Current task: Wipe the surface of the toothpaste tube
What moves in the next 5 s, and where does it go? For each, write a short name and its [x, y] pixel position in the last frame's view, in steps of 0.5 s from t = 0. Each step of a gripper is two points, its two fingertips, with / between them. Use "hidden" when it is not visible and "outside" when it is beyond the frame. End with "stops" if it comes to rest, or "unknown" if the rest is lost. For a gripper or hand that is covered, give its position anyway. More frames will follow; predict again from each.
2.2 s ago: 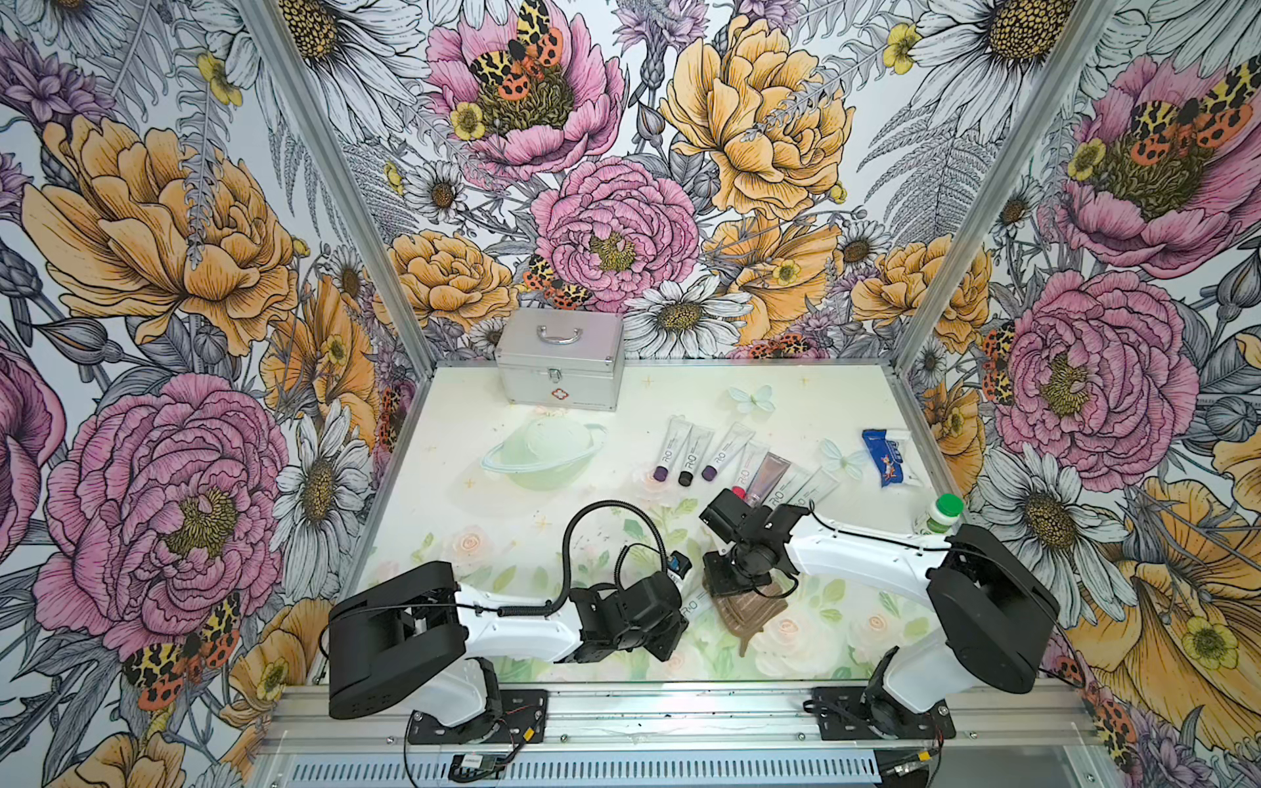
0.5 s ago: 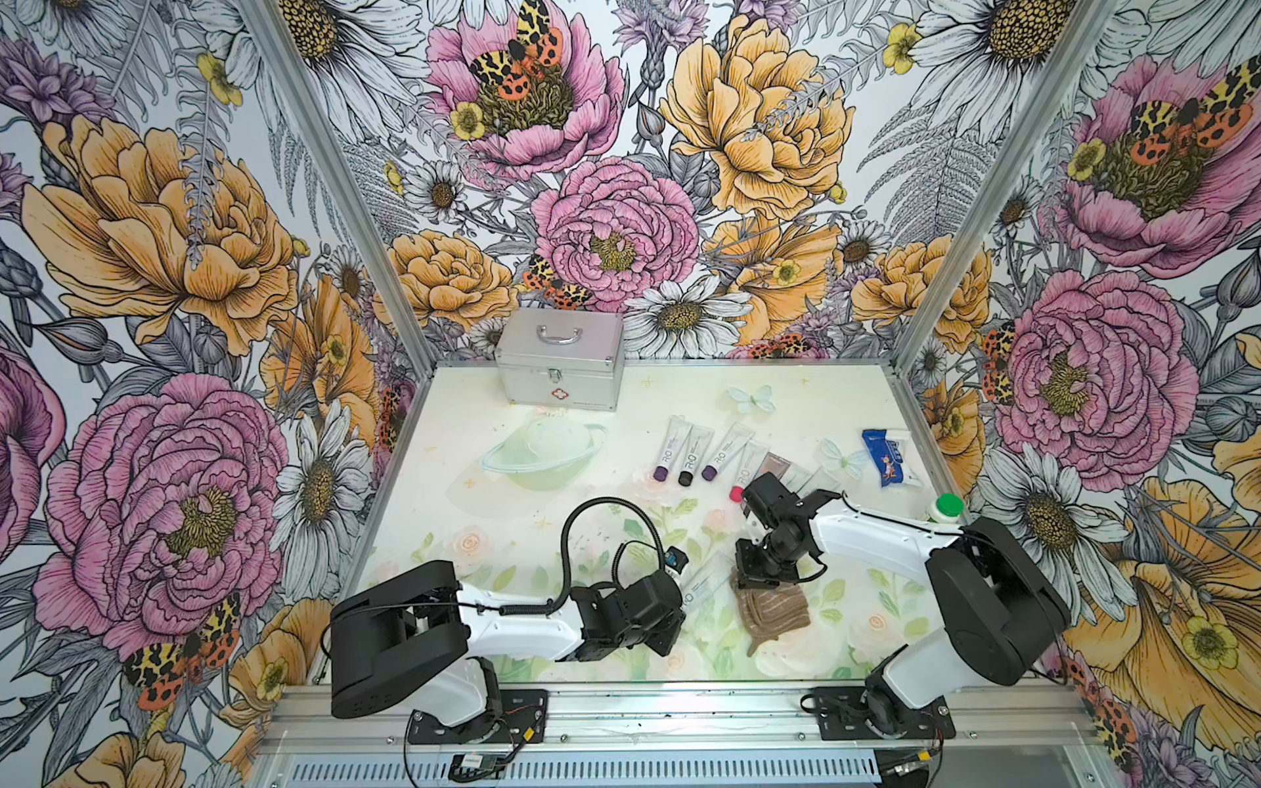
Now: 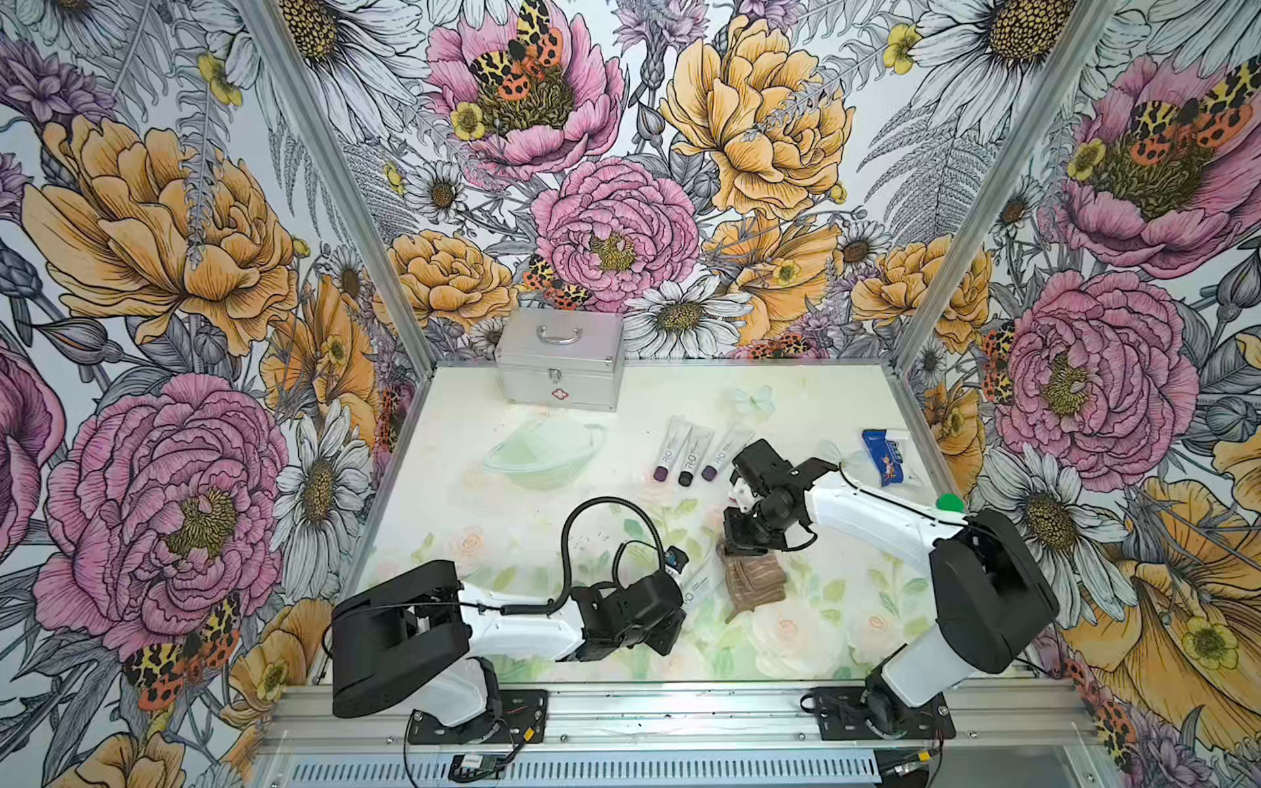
brown cloth: [751, 571] [740, 582] [729, 593] [732, 591] [738, 585] [751, 571] [740, 579] [743, 578] [761, 571] [761, 580] [761, 589]
white toothpaste tube with dark cap: [696, 585] [696, 585] [696, 585] [696, 585] [696, 585] [696, 585] [696, 585] [696, 585] [687, 580] [664, 568] [642, 556]
left gripper: [684, 615]/[670, 603] [684, 615]/[670, 603] [684, 615]/[670, 603] [684, 615]/[670, 603] [684, 615]/[670, 603] [684, 615]/[670, 603] [684, 615]/[670, 603] [684, 615]/[670, 603] [677, 611]/[663, 600] [659, 602]/[644, 593] [641, 593]/[626, 586]
right gripper: [727, 544]/[733, 554] [712, 556]/[718, 565] [697, 567]/[703, 577] [699, 565]/[705, 575] [704, 561]/[710, 571] [718, 551]/[724, 560] [703, 557]/[709, 567] [708, 558]/[714, 567] [724, 553]/[730, 563] stops

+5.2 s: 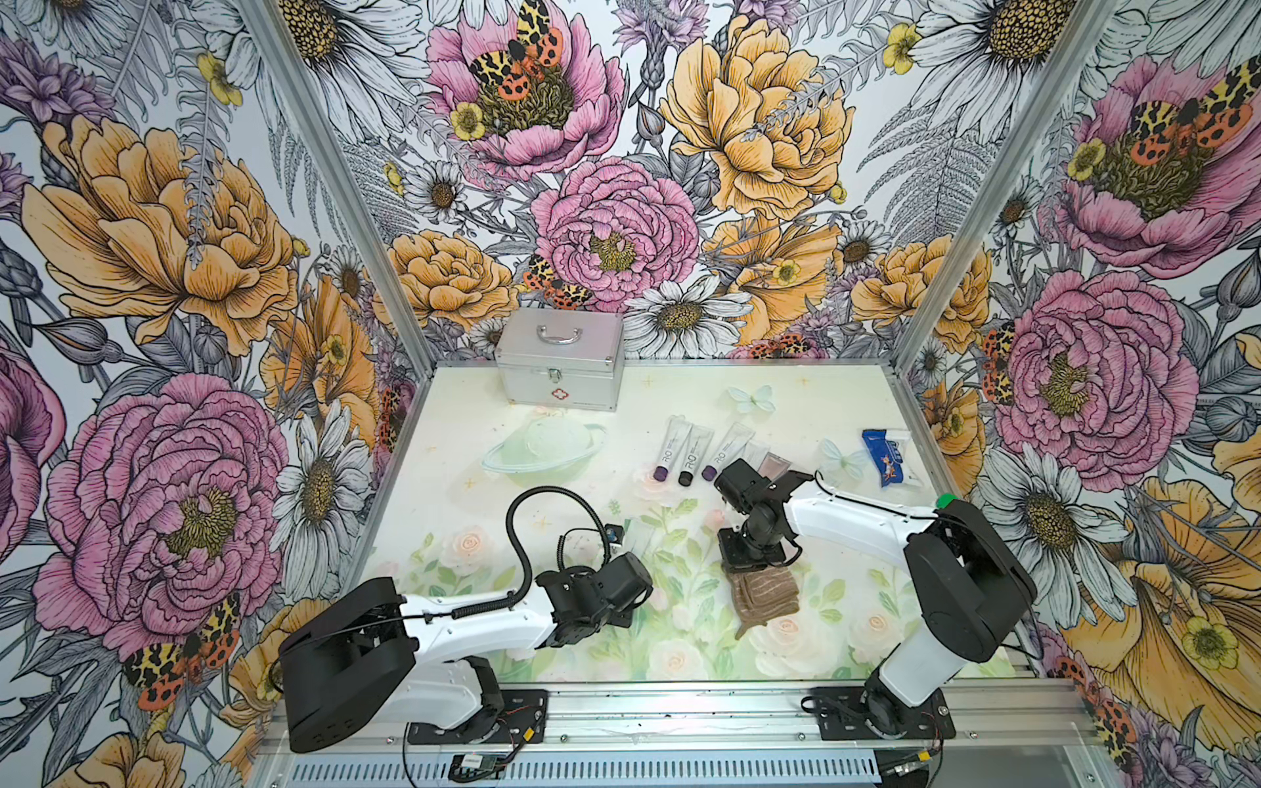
brown cloth: [761, 593] [754, 596] [753, 597] [727, 576] [699, 565] [694, 560] [697, 559] [696, 559] [691, 558] [685, 556] [678, 556]
white toothpaste tube with dark cap: [633, 552] [642, 473] [649, 448] stops
left gripper: [634, 589]/[619, 583] [644, 502]/[629, 498] [659, 474]/[630, 466] [649, 461]/[623, 453] [651, 538]/[633, 525] [652, 553]/[636, 539] [681, 558]/[665, 544] [691, 564]/[675, 552] [681, 561]/[666, 549] [668, 557]/[655, 543] [635, 537]/[620, 518]
right gripper: [727, 561]/[733, 571] [719, 566]/[725, 576] [719, 567]/[725, 577] [699, 547]/[705, 557] [670, 529]/[676, 539] [662, 520]/[668, 530] [676, 520]/[682, 530] [681, 519]/[687, 528] [690, 521]/[700, 532] [700, 525]/[716, 537] [710, 511]/[725, 527]

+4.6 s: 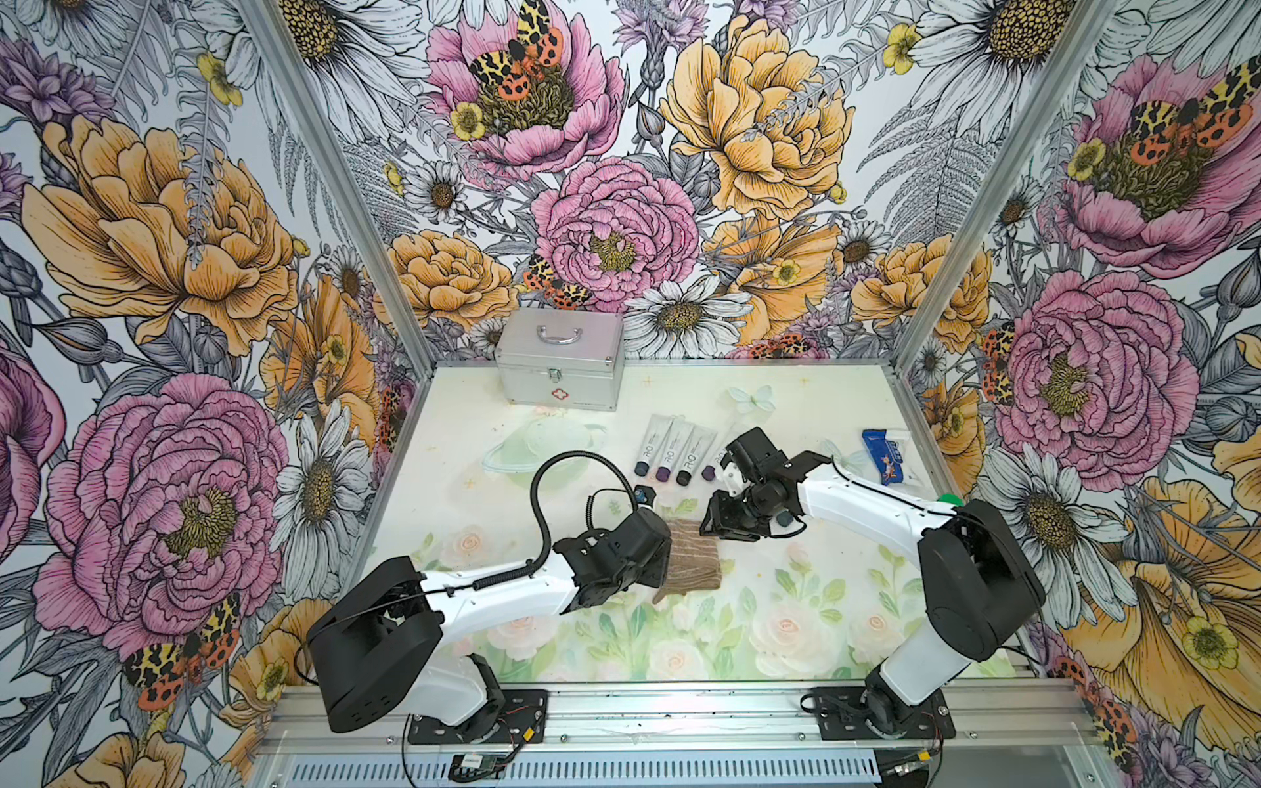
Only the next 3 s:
left gripper: [666, 556]/[652, 542] [627, 532]/[612, 512] [588, 508]/[572, 481] [550, 485]/[532, 451] [508, 500]/[493, 465] [530, 508]/[520, 473] [534, 487]/[526, 451]
right gripper: [701, 526]/[719, 538] [712, 507]/[727, 524] [723, 488]/[735, 510] [733, 469]/[743, 496] [804, 479]/[802, 512] [841, 494]/[908, 506] [827, 445]/[822, 479]

